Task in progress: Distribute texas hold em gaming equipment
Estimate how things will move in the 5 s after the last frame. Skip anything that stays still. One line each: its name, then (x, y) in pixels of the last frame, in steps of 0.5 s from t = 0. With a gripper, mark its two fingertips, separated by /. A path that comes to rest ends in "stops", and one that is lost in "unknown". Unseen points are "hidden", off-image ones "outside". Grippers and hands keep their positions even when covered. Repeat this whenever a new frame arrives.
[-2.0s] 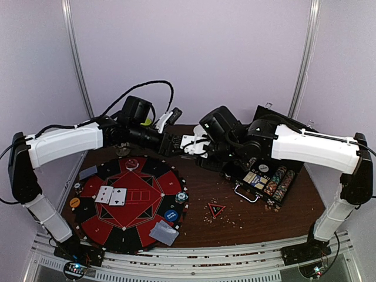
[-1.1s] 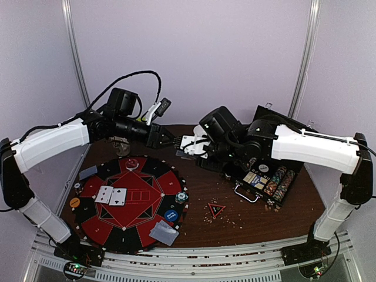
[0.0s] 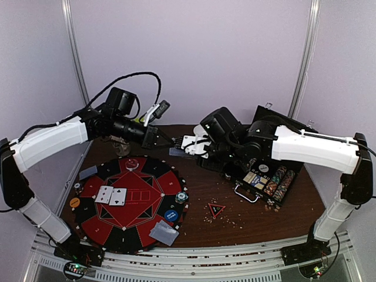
playing card with few black pips: (181, 152) (127, 132) hidden hidden hidden hidden hidden hidden (133, 197) stops
left gripper: (175, 145)/(175, 143) (123, 129)/(122, 127) (134, 185)/(133, 183) (131, 205)/(131, 201) (132, 211)/(132, 207) (131, 211)/(131, 206) (130, 211)/(130, 204) (131, 211)/(131, 202) (144, 171)/(144, 165) (166, 142)/(165, 139) (177, 145)/(177, 141)

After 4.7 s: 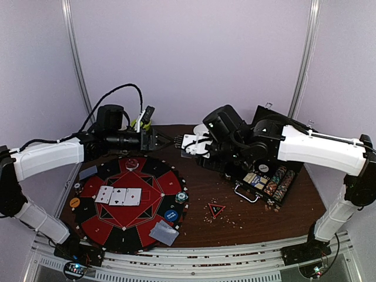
blue-backed playing card: (193, 154) (191, 155) (190, 156) (189, 156) (187, 156) (183, 155) (180, 153) (169, 144) (141, 144) (138, 166) (142, 189)
left gripper: (175, 143)/(175, 140) (178, 147)/(179, 142) (182, 151)/(183, 143) (184, 153)/(185, 145) (180, 150)/(181, 146) (177, 149)/(178, 146) (174, 148)/(174, 145) (161, 137)/(161, 135) (132, 141)/(132, 139) (133, 167)/(132, 165) (140, 193)/(139, 190)

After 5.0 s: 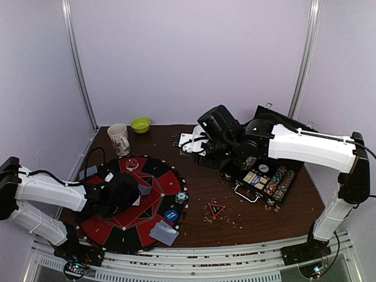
blue-backed playing card: (142, 189) (146, 196) stops
blue-backed playing card: (192, 152) (192, 150) (193, 150) (193, 150) (193, 150) (193, 150) (190, 149) (187, 149) (187, 149) (180, 144) (148, 129)
left gripper: (140, 193)/(139, 190) (143, 196)/(142, 193) (144, 184)/(144, 178) (165, 143)/(168, 135) (185, 149)/(184, 137) (190, 148)/(190, 139) (185, 145)/(185, 141) (183, 144)/(183, 141) (183, 144)/(183, 141) (175, 135)/(175, 133) (137, 125)/(137, 122)

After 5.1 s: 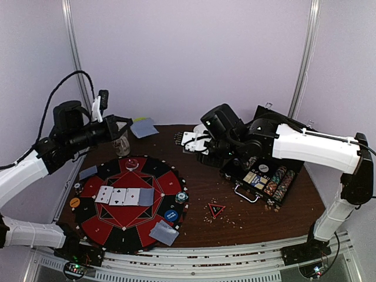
deck of blue-backed cards: (193, 151) (193, 151) (194, 150) (195, 149) (203, 165) (212, 181) (227, 198) (240, 211) (243, 213) stops
blue-backed playing card: (144, 127) (149, 184) (155, 191) (160, 198) stops
left gripper: (133, 123)/(132, 120) (143, 184)/(143, 181) (150, 192)/(149, 189) (157, 199)/(155, 192) (144, 178)/(143, 167) (130, 157)/(131, 143) (125, 147)/(126, 131) (122, 144)/(124, 128) (118, 142)/(122, 125) (99, 142)/(99, 127) (91, 162)/(87, 147)
right gripper: (194, 150)/(197, 158) (194, 150)/(197, 158) (195, 149)/(198, 157) (196, 149)/(199, 157) (204, 164)/(206, 171) (212, 179)/(214, 186) (227, 197)/(228, 203) (240, 209)/(237, 215) (239, 210)/(233, 217) (256, 159)/(253, 151) (279, 159)/(279, 143)

